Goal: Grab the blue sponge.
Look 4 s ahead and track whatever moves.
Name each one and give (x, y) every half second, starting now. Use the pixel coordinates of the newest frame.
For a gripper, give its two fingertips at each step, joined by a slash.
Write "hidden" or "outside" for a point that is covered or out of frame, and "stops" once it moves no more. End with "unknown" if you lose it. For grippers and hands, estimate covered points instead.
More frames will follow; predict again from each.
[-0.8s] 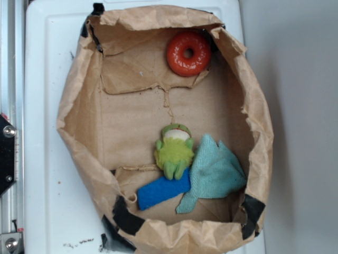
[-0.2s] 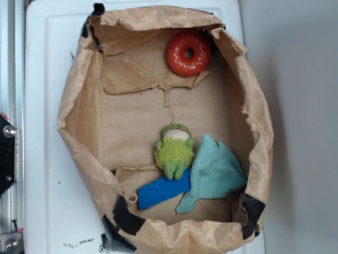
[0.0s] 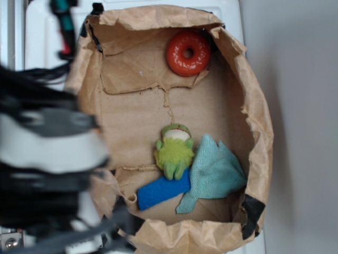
blue sponge: (164, 189) (164, 189) (164, 189) hidden hidden hidden hidden hidden (168, 107)
orange toy donut: (189, 53) (189, 53) (189, 53) (189, 53) (187, 55) (183, 59) (180, 62) hidden hidden
green plush frog: (174, 151) hidden hidden hidden (172, 151) (165, 149) (154, 144) (152, 146) (151, 147)
teal cloth: (212, 174) (212, 174) (212, 174) (212, 174) (210, 173) (205, 171) (198, 163) (214, 126) (224, 103)
black robot gripper: (50, 140)/(66, 198) (115, 141)/(134, 191) (154, 148)/(173, 191) (153, 162)/(171, 203) (151, 172)/(168, 209) (150, 176)/(165, 206) (140, 170)/(156, 197) (149, 122)/(170, 151) (155, 93)/(178, 124)

